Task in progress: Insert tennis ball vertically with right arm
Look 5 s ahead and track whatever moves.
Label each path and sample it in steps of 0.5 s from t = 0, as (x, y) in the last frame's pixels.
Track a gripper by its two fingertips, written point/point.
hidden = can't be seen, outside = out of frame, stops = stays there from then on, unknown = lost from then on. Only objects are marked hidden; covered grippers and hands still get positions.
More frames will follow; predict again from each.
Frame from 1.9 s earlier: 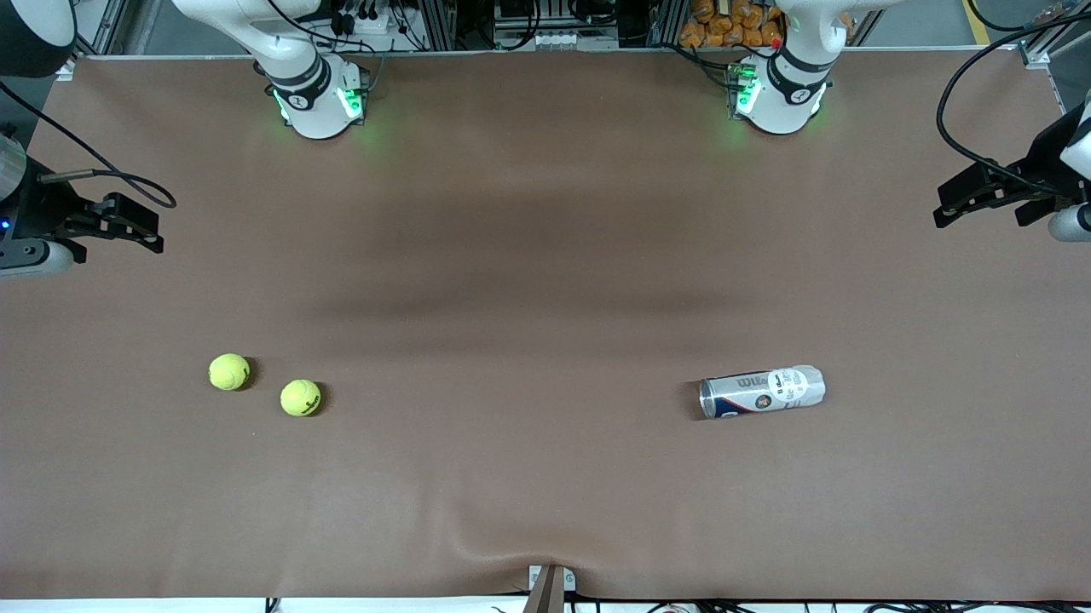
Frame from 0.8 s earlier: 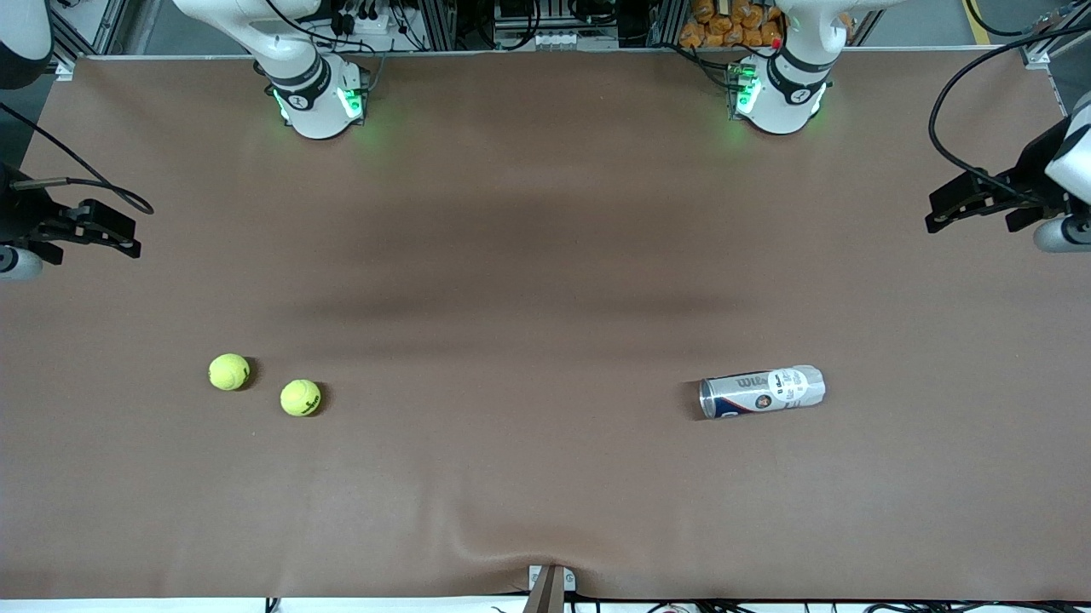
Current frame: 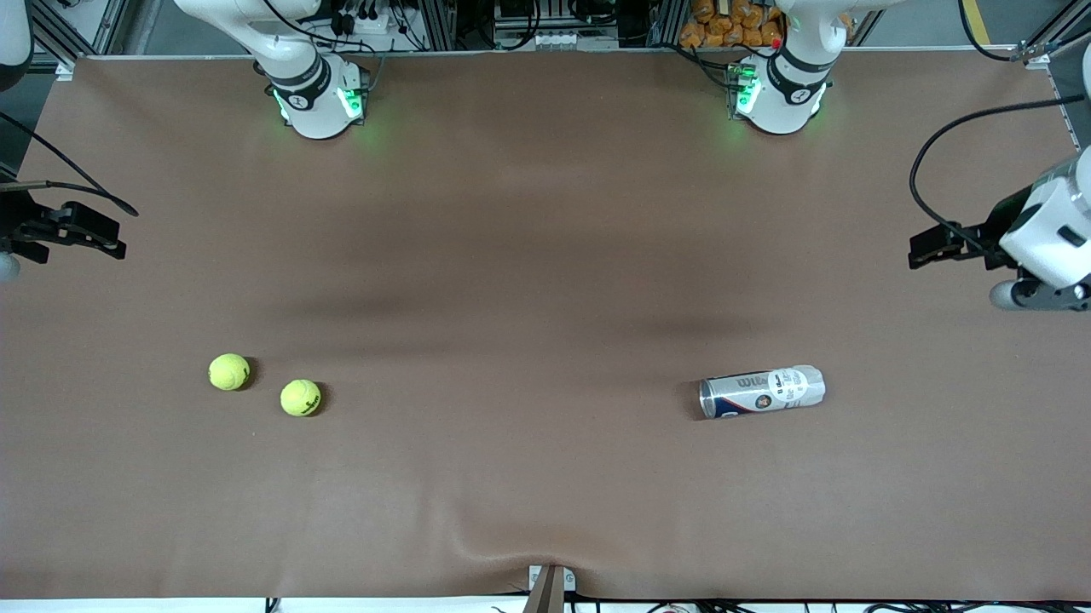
tennis ball can: (762, 392) (762, 392) (762, 392) (762, 392) (763, 394) (764, 396) (764, 397) (762, 400) (760, 405) (717, 397) (669, 401)
robot's left gripper: (914, 265)/(985, 264) (892, 306)/(959, 325) (811, 337)/(864, 368) (779, 356)/(819, 392) (770, 373)/(803, 411) (759, 378)/(788, 417) (754, 380)/(782, 419) (755, 388)/(774, 417) (752, 398)/(767, 421) (706, 385)/(723, 409) (663, 381)/(685, 405)
robot's right gripper: (51, 257)/(122, 253) (33, 277)/(103, 272) (66, 312)/(126, 308) (123, 346)/(174, 343) (174, 361)/(218, 360) (191, 370)/(233, 370) (203, 373)/(243, 374) (208, 375)/(248, 376) stops

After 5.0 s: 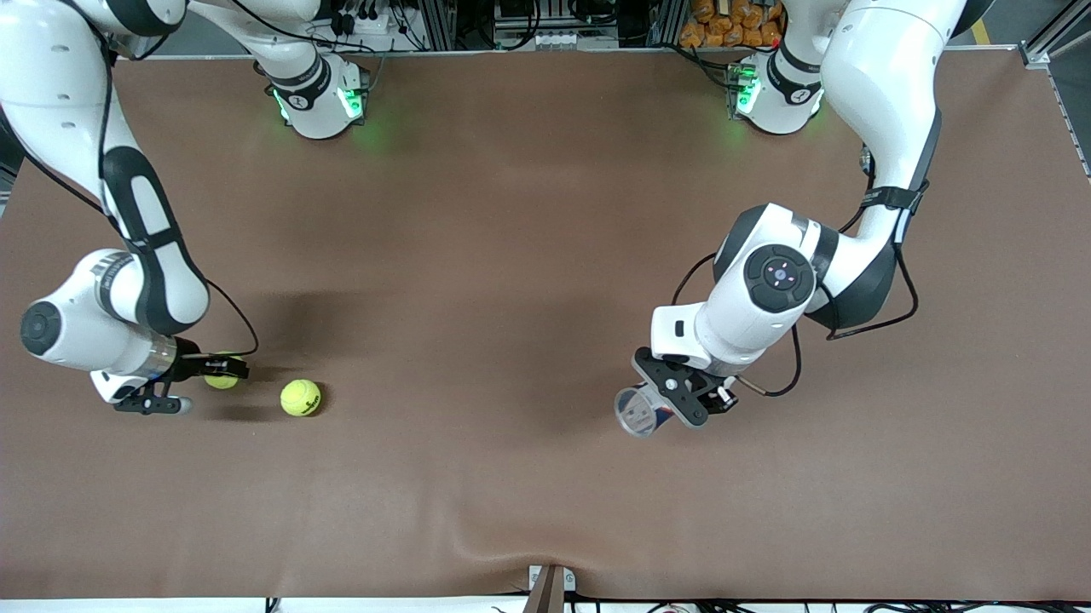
yellow tennis ball: (222, 370) (188, 357) (199, 335) (245, 322) (320, 327) (381, 342) (442, 354) (479, 371) (489, 383) (491, 391) (491, 395)
tennis ball can: (672, 400) (606, 407) (542, 396) (506, 388) stops
robot's left gripper: (665, 380)/(687, 403) (584, 401)/(609, 423) (507, 402)/(532, 422) (480, 385)/(502, 404) (489, 388)/(510, 405) (489, 388)/(511, 406) (487, 389)/(509, 406) stops
robot's right gripper: (216, 372)/(243, 373) (170, 362)/(202, 359) (168, 335)/(204, 327) (245, 322)/(282, 322) (312, 328)/(349, 334) (369, 341)/(404, 355) (437, 347)/(469, 366) (473, 369)/(503, 388) (480, 378)/(510, 396) (478, 379)/(510, 398) (471, 376)/(513, 401)

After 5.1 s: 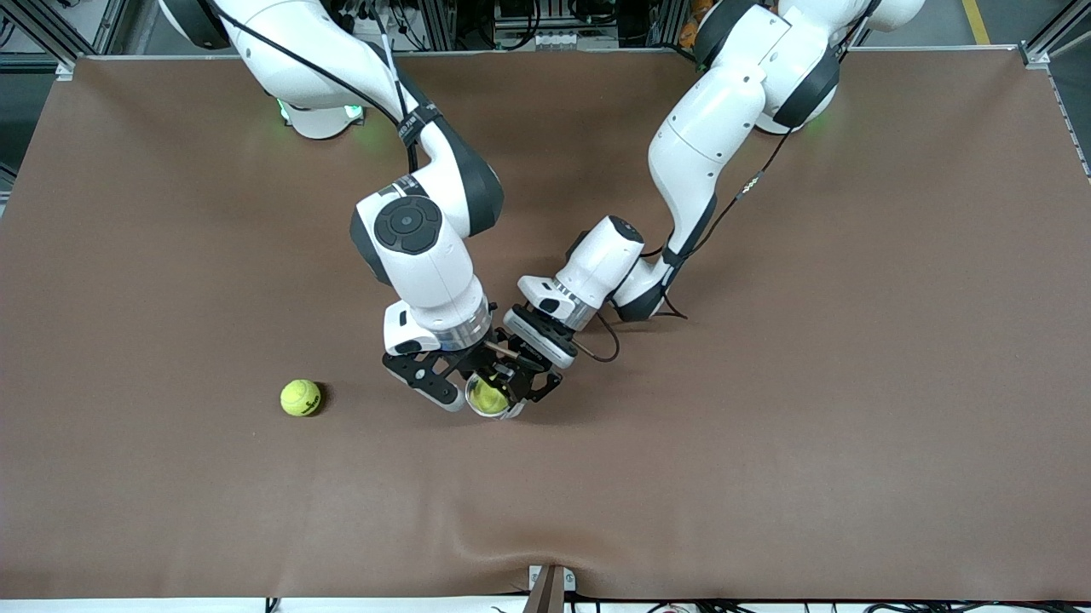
yellow tennis ball: (300, 397) (300, 397) (300, 397) (300, 397) (300, 397) (300, 397) (298, 397) (297, 397) (301, 397) (297, 388) (332, 370)
robot's right gripper: (470, 376)/(513, 401) (434, 372)/(479, 399) (288, 383)/(346, 395) (248, 416)/(303, 418) (251, 416)/(302, 413) (268, 410)/(316, 405) (266, 407)/(313, 403) (278, 401)/(323, 398) (288, 402)/(319, 400) (271, 399)/(305, 397) (334, 362)/(370, 368)

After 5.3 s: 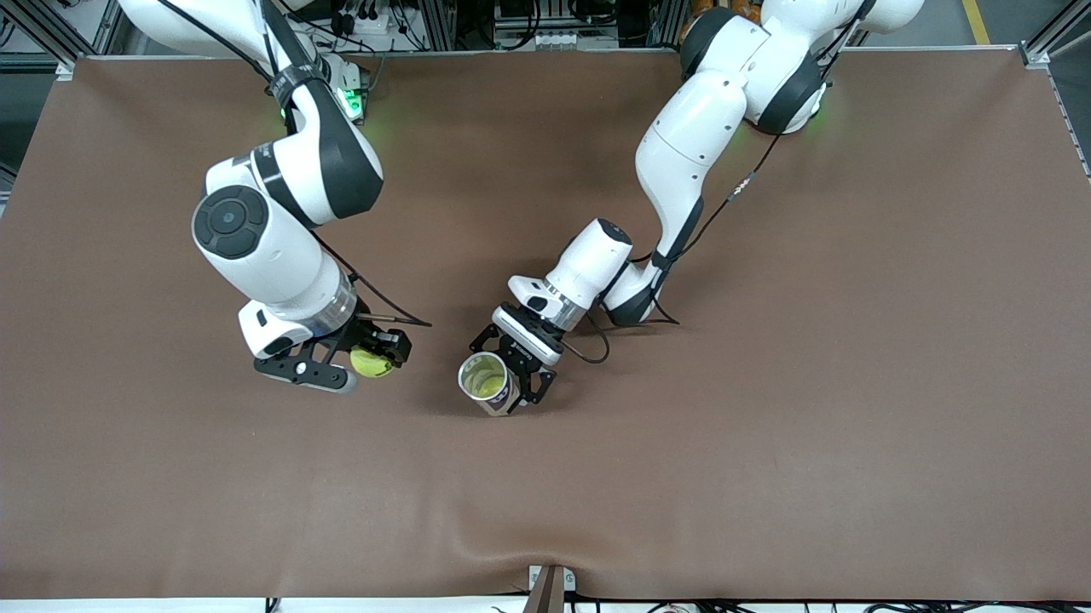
yellow tennis ball: (373, 356) (429, 334) (469, 338) (476, 353) (480, 367) (484, 382) stops
robot's left gripper: (468, 380)/(506, 412) (468, 380)/(506, 412) (467, 380)/(505, 412) (466, 380)/(504, 412) (466, 380)/(504, 412) (466, 382)/(502, 412) (466, 380)/(504, 412) (457, 380)/(497, 414) (449, 378)/(491, 414) (438, 373)/(483, 411) (436, 376)/(486, 417)
robot's right gripper: (362, 354)/(398, 361) (417, 331)/(452, 344) (462, 332)/(495, 346) (467, 357)/(498, 372) (465, 367)/(497, 382) (456, 363)/(502, 384) (346, 365)/(400, 382) (163, 331)/(227, 331) (75, 311)/(141, 302) (93, 306)/(158, 295) (90, 288)/(157, 276)

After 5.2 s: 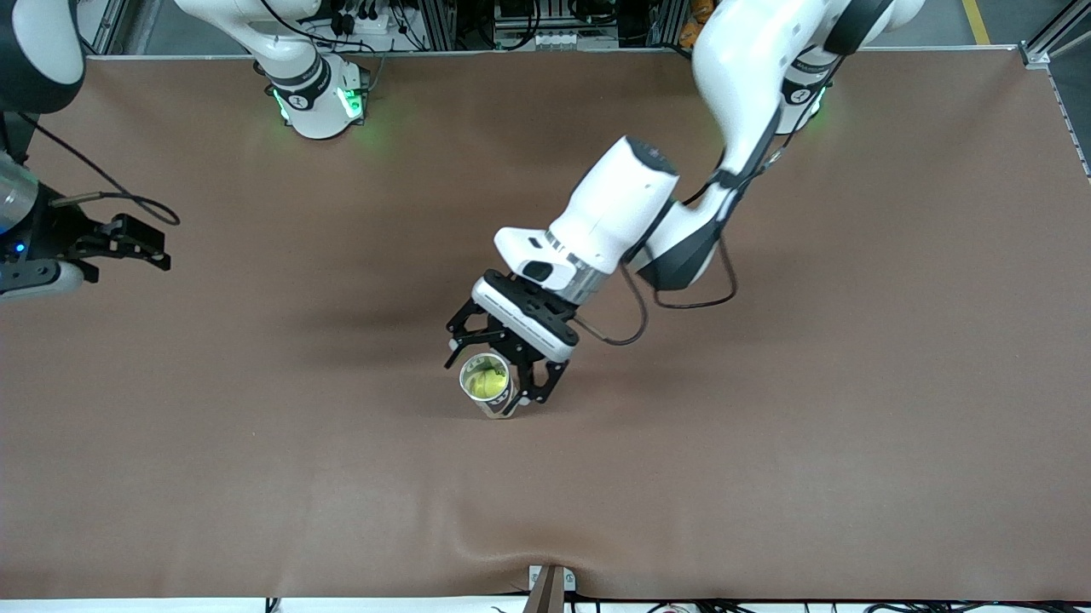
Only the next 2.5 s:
robot's left gripper: (448, 370)/(502, 412) (585, 360)/(650, 392) (813, 353)/(881, 362) (910, 264)/(982, 264) (937, 230)/(1014, 228) (929, 205)/(1006, 203)
robot's right gripper: (102, 275)/(168, 264) (111, 262)/(176, 251) (112, 262)/(176, 250) (110, 262)/(174, 250) (112, 242)/(177, 233) (91, 225)/(160, 215)

